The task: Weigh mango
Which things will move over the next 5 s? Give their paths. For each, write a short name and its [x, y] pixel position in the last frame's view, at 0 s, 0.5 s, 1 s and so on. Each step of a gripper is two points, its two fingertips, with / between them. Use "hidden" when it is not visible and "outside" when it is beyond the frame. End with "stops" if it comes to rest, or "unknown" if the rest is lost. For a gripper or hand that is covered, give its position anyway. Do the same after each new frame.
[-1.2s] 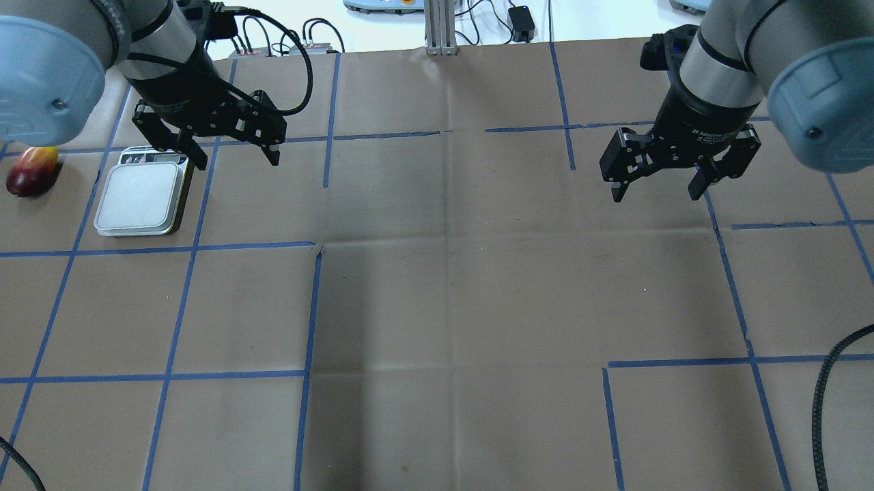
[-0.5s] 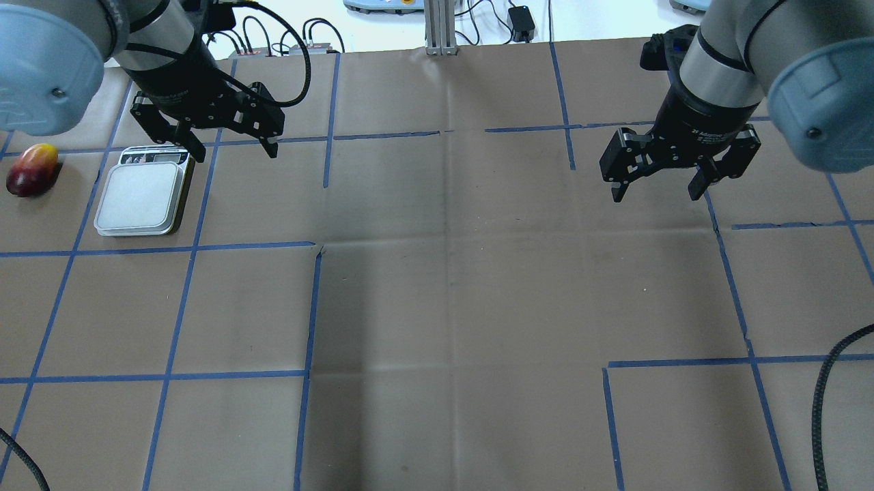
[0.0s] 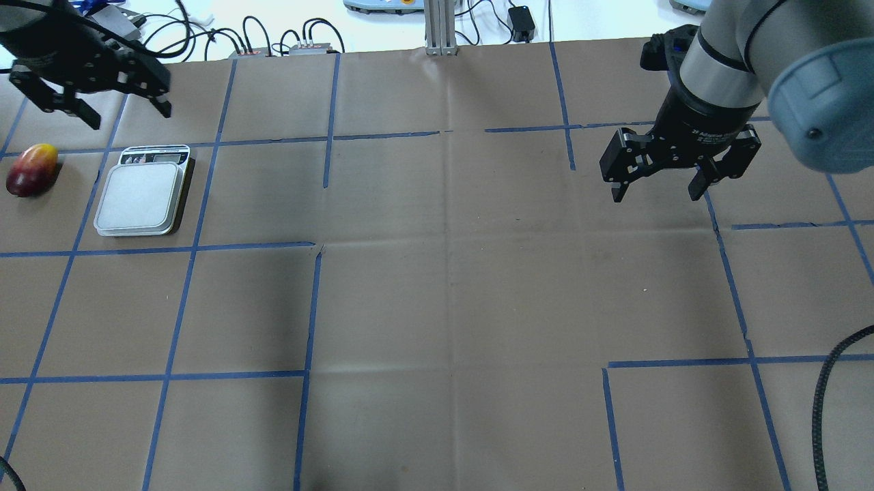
red and yellow mango: [33, 170] [33, 170] [33, 170] [33, 170] [33, 170] [33, 170] [33, 170] [27, 165] [28, 163] [98, 184] [106, 185]
robot's left gripper: [106, 124]/[171, 114] outside/[34, 99] outside outside outside/[26, 155] [13, 172]/[50, 170] [22, 176]/[52, 175] outside/[27, 156] [21, 174]/[51, 170] [90, 193]/[121, 191] [98, 198]/[129, 196]

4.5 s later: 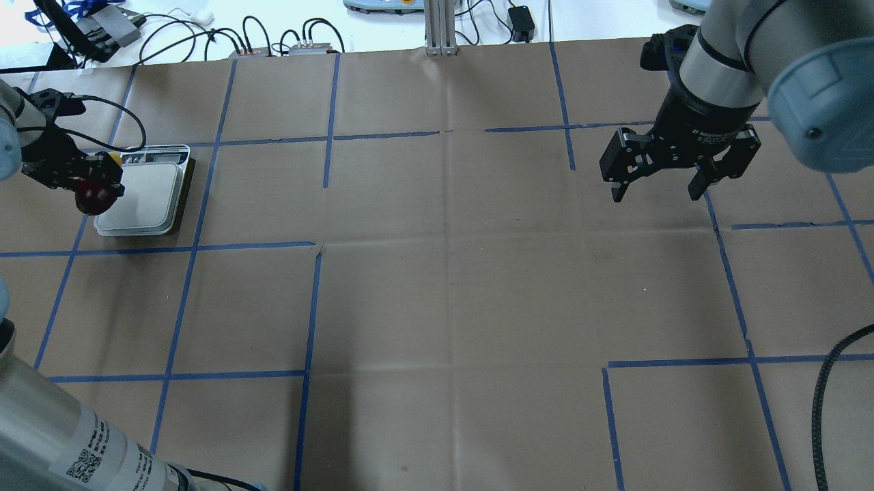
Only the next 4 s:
red and yellow mango: [98, 184] [106, 185] [114, 185] stops
robot's left gripper: [90, 193]/[121, 191] [98, 198]/[129, 196] [101, 193]/[133, 190] [92, 172]/[138, 169] [49, 151]/[103, 146] [97, 130]/[162, 117] [176, 137]/[243, 123] [215, 147]/[280, 135] [213, 149]/[279, 141]

